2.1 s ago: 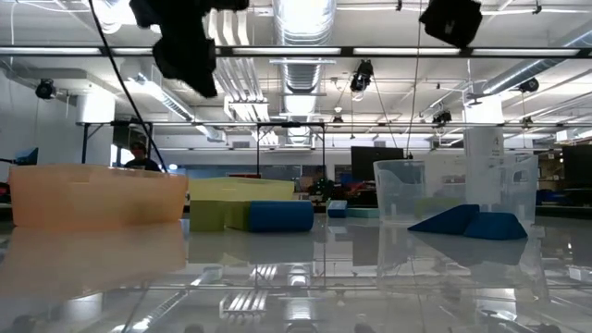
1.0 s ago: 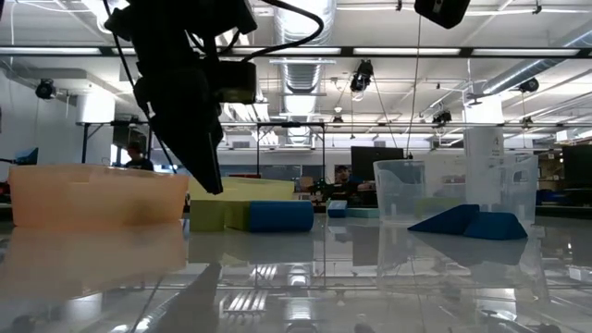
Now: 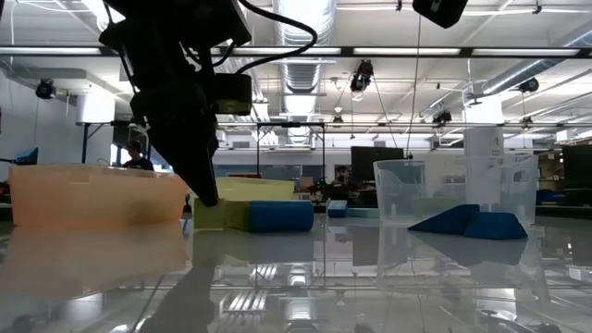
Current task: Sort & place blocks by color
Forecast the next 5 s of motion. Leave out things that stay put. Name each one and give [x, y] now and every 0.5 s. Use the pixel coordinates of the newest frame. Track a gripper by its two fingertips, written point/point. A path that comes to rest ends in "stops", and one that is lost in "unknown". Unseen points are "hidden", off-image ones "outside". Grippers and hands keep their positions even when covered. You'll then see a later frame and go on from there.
green cube: [209, 215] hidden hidden hidden hidden hidden hidden hidden hidden hidden [473, 154]
robot's left gripper: [212, 201]/[211, 200] [269, 58]/[272, 45] outside outside outside outside outside outside outside outside outside
robot's right gripper: outside outside outside outside outside outside outside outside outside [406, 69]/[414, 80] [470, 157]/[471, 158]

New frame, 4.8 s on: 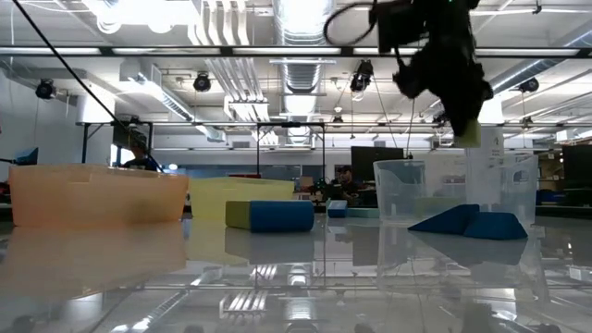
green cube: [467, 134] [475, 168] [481, 183] [482, 194] [480, 204] stops
blue cylinder block: [281, 216] [281, 216] [281, 216] [281, 216] [281, 216] [281, 216] [281, 216] [281, 216] [281, 216] [284, 200] [291, 128]
robot's left gripper: outside outside outside outside [253, 12]/outside [285, 89]/[293, 67] [284, 176]/[289, 170] [290, 199]/[293, 192] [289, 212]/[292, 209] [289, 211]/[291, 209] [299, 117]/[305, 107]
robot's right gripper: [462, 137]/[466, 140] [473, 168]/[472, 170] [479, 191]/[477, 190] [471, 181]/[468, 181] [427, 111]/[430, 119] [397, 33]/[404, 49] [394, 43]/[401, 57] [394, 48]/[401, 62] stops

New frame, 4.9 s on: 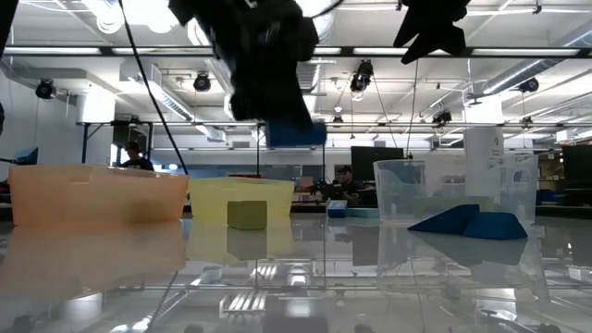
blue cylinder block: [296, 133] [272, 106] [236, 156] [240, 176] [239, 195] hidden hidden hidden hidden hidden hidden
robot's left gripper: [300, 137]/[305, 129] [270, 109]/[277, 102] [234, 154]/[241, 152] [239, 175]/[246, 173] [239, 189]/[246, 187] [237, 189]/[248, 187] [245, 142]/[255, 136] [238, 52]/[245, 39] [219, 14]/outside outside outside
robot's right gripper: [395, 48]/[402, 62] [395, 48]/[401, 61] [386, 57]/[396, 69] [385, 65]/[396, 76] [384, 70]/[395, 80] [384, 69]/[395, 80] [382, 64]/[393, 76] [350, 29]/[362, 45] [294, 21]/[309, 40] [265, 56]/[291, 73] [247, 120]/[275, 132]

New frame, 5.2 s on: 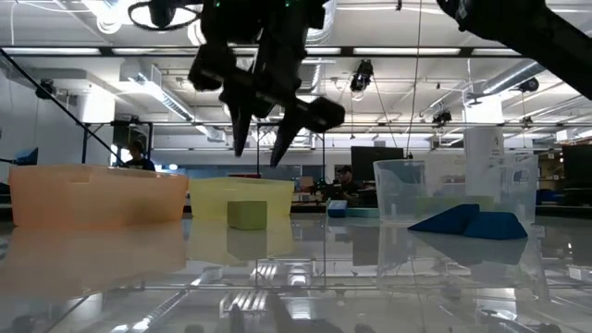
green rectangular block: [247, 215] [247, 215] [252, 215] [253, 208] [298, 134] [352, 84] [403, 103] [440, 155] [446, 179] [446, 200] [446, 209]
robot's left gripper: outside [218, 5]/outside [218, 7]/outside [218, 8]/outside [220, 10]/outside [230, 7]/outside outside [243, 2]/outside [253, 15]/outside stops
robot's right gripper: [244, 155]/[272, 165] [233, 189]/[262, 197] [238, 216]/[267, 222] [244, 217]/[261, 221] [269, 128]/[285, 136] [344, 77]/[348, 86] [404, 108]/[404, 115] [440, 167]/[438, 171] [446, 185]/[445, 188] [435, 176]/[433, 182] [399, 139]/[400, 146]

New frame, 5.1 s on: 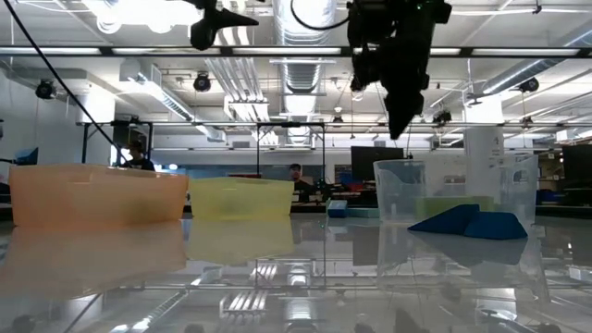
light teal block: [337, 207] [337, 207] [337, 207] [337, 207] [337, 207] [337, 207] [337, 197] [331, 114] hidden hidden hidden
robot's left gripper: [256, 22]/[261, 3] [243, 26]/[250, 2] [243, 26]/[250, 3] [237, 17]/outside [227, 6]/outside [227, 10]/outside [229, 13]/outside [240, 5]/outside outside outside outside
robot's right gripper: [392, 129]/[393, 138] [363, 92]/[368, 101] [331, 102]/[340, 109] [320, 157]/[337, 162] [327, 200]/[345, 201] [329, 207]/[342, 207] [331, 195]/[340, 196] [326, 109]/[334, 113] outside outside outside

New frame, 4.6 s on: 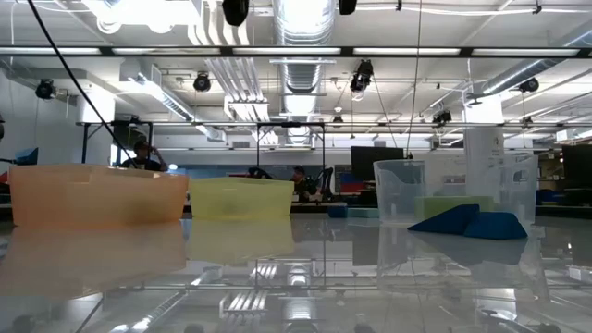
robot's left gripper: outside outside outside outside outside outside outside [253, 38]/[256, 24] [127, 140]/[133, 137] [97, 174]/[105, 174] [108, 167]/[122, 165]
robot's right gripper: outside outside outside outside outside outside outside outside/[308, 3] outside/[309, 7] outside/[309, 7] outside/[317, 25]

